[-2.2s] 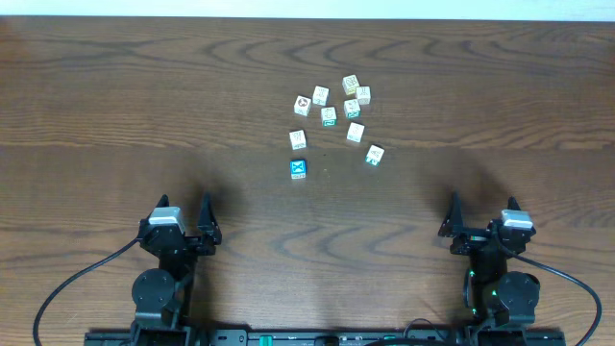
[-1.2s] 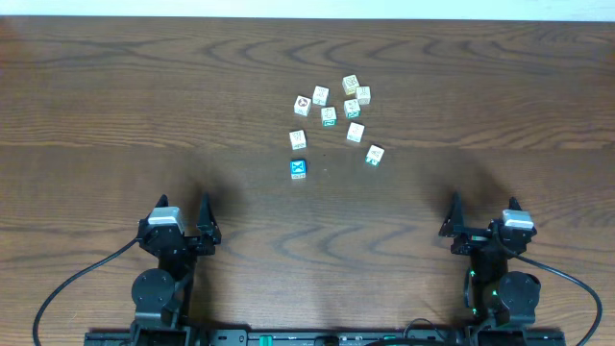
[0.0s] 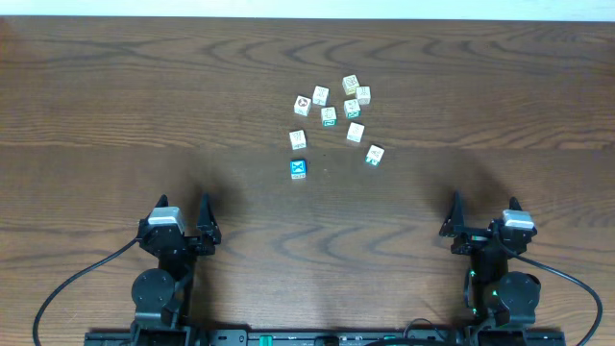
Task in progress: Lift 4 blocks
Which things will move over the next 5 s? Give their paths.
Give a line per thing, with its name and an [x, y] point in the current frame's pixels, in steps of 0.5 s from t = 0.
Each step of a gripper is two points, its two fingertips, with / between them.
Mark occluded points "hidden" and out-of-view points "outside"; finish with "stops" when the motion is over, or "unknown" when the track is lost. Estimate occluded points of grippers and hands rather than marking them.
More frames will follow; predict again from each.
robot's right gripper: [457, 193]/[510, 199] [458, 193]/[510, 199] [447, 193]/[501, 192] [450, 184]/[505, 182] [439, 173]/[489, 174] [398, 160]/[442, 157] [369, 139]/[408, 142] [360, 142]/[391, 152] [370, 150]/[389, 157] [374, 153]/[382, 154] [360, 176]/[369, 175]

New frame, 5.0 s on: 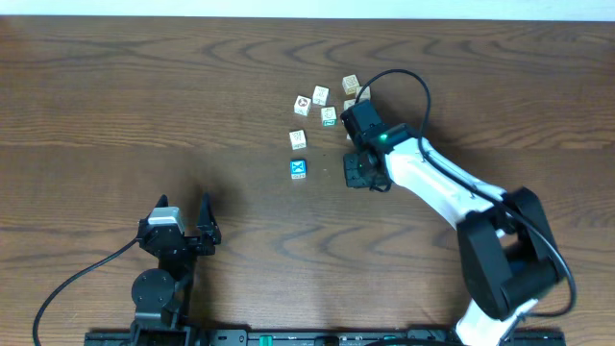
robot's right gripper: [360, 176]/[369, 175] [356, 195]/[366, 194] [354, 205]/[364, 207] [352, 210]/[379, 214] [331, 186]/[375, 185] [346, 120]/[388, 128] [342, 121]/[376, 130] [343, 127]/[371, 135] [347, 127]/[369, 134] stops

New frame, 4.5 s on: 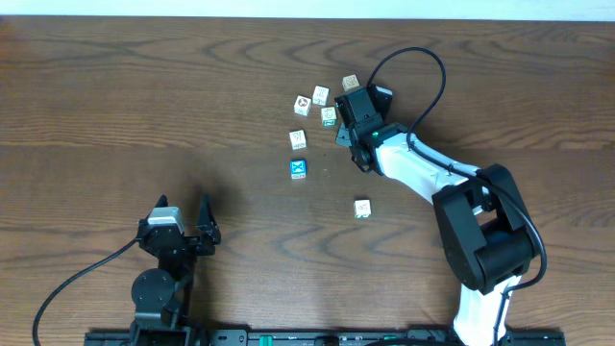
robot's right gripper: [351, 124]/[371, 131] [351, 126]/[367, 131] [353, 128]/[364, 130] [356, 128]/[367, 129] [406, 147]/[420, 147] [427, 213]/[441, 216] [387, 203]/[402, 205] [383, 209]/[403, 210] [400, 233]/[429, 236] [405, 248]/[436, 250] [409, 243]/[433, 255]

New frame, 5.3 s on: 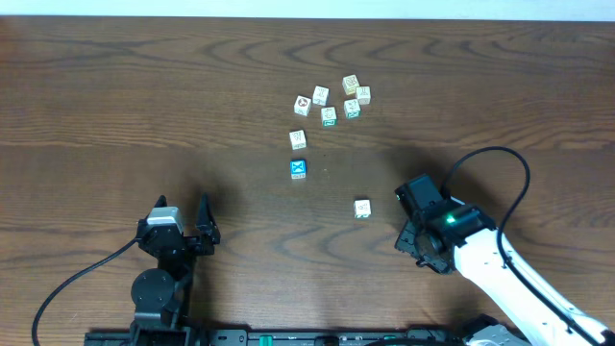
robot's right gripper: [409, 241]/[435, 255] [412, 242]/[437, 255] [419, 245]/[436, 254] [420, 242]/[432, 248] [409, 229]/[419, 233] [390, 213]/[405, 215] [390, 215]/[403, 216] [389, 212]/[399, 212] [385, 203]/[395, 204] [384, 203]/[399, 204] [378, 204]/[398, 205]

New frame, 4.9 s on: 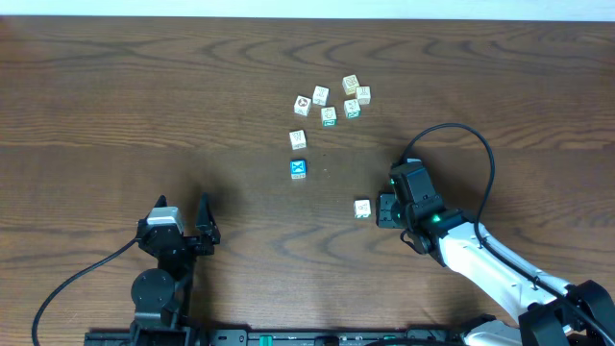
white block with red 3: hidden [390, 209] [390, 209] [390, 209] [386, 209] [381, 209] stops
robot's right gripper: [379, 202]/[398, 203] [376, 191]/[398, 191] [403, 195]/[404, 195] [407, 206]/[407, 206] [397, 207]/[397, 207] [391, 204]/[391, 204] [386, 206]/[386, 206] [387, 208]/[387, 208] [397, 206]/[398, 206] [409, 176]/[409, 176] [374, 136]/[396, 136]

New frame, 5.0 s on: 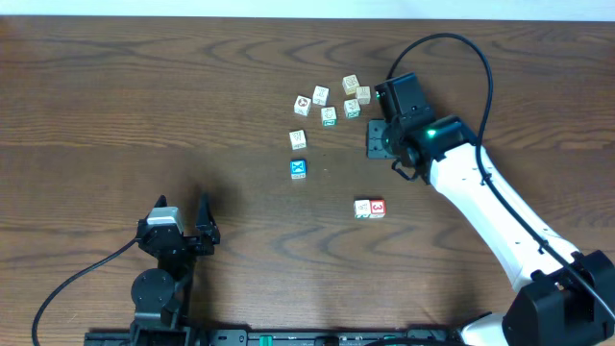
robot's right gripper: [374, 136]/[396, 136] [338, 112]/[380, 111] [320, 118]/[355, 116] [311, 119]/[336, 115] [321, 115]/[341, 112] [323, 113]/[338, 111] [326, 113]/[336, 112] [346, 94]/[357, 92] [434, 112]/[449, 111] [478, 171]/[495, 173] [447, 199]/[461, 203]

